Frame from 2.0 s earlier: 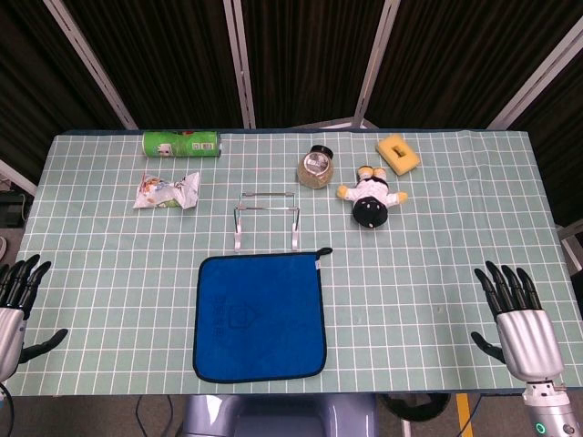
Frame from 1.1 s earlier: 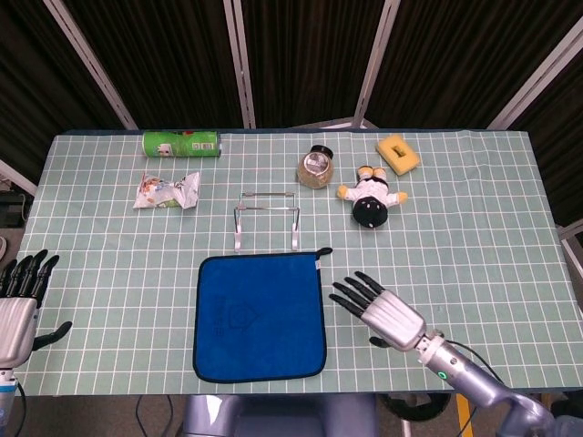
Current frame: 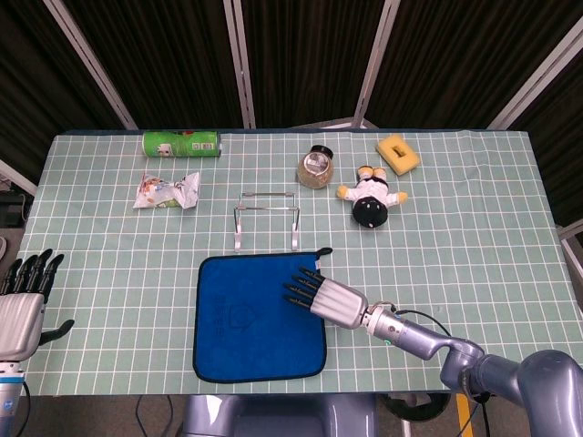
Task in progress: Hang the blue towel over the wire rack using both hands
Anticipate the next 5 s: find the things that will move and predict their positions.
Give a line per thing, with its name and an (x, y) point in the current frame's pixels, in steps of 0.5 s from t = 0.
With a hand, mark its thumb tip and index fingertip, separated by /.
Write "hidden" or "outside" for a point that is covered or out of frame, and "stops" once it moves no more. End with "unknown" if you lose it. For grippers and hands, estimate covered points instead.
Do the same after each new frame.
left robot hand: (74, 321)/(63, 255) (75, 321)/(65, 255) (75, 321)/(65, 255) (76, 321)/(66, 255) (88, 320)/(85, 259) (152, 318)/(174, 285) (194, 310)/(205, 298) (205, 309)/(215, 301) (215, 308)/(225, 302) (221, 306)/(229, 302) (220, 303)/(227, 298)
right robot hand: (305, 310)/(283, 297) (297, 306)/(277, 293) (287, 303)/(271, 291) (282, 304)/(277, 299) (283, 304)/(284, 298) stops

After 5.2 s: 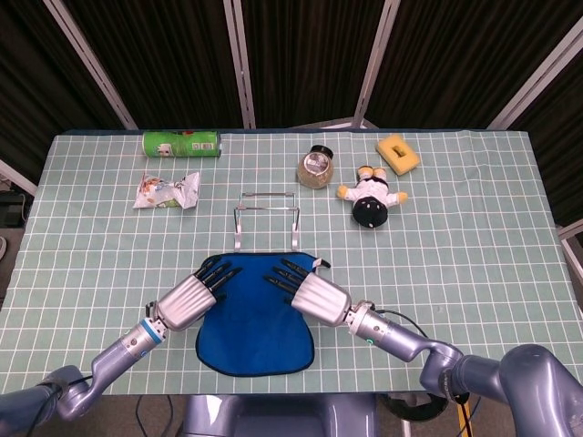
blue towel: (258, 312) (256, 280) (250, 237) (251, 194) (258, 204) (257, 218) stops
left robot hand: (220, 301)/(226, 297) (217, 268)/(224, 260) (214, 215)/(222, 207) (211, 171)/(219, 164) (210, 184)/(218, 176) (202, 201)/(208, 193) (200, 206)/(206, 197) (200, 207)/(206, 198) (194, 213)/(201, 193) (174, 224)/(182, 174) (137, 251)/(134, 187)
right robot hand: (285, 304)/(284, 300) (283, 269)/(277, 261) (275, 213)/(267, 204) (283, 167)/(276, 158) (293, 177)/(286, 168) (304, 193)/(297, 184) (308, 198)/(301, 188) (312, 200)/(303, 189) (322, 212)/(307, 193) (335, 226)/(314, 193) (382, 258)/(364, 209)

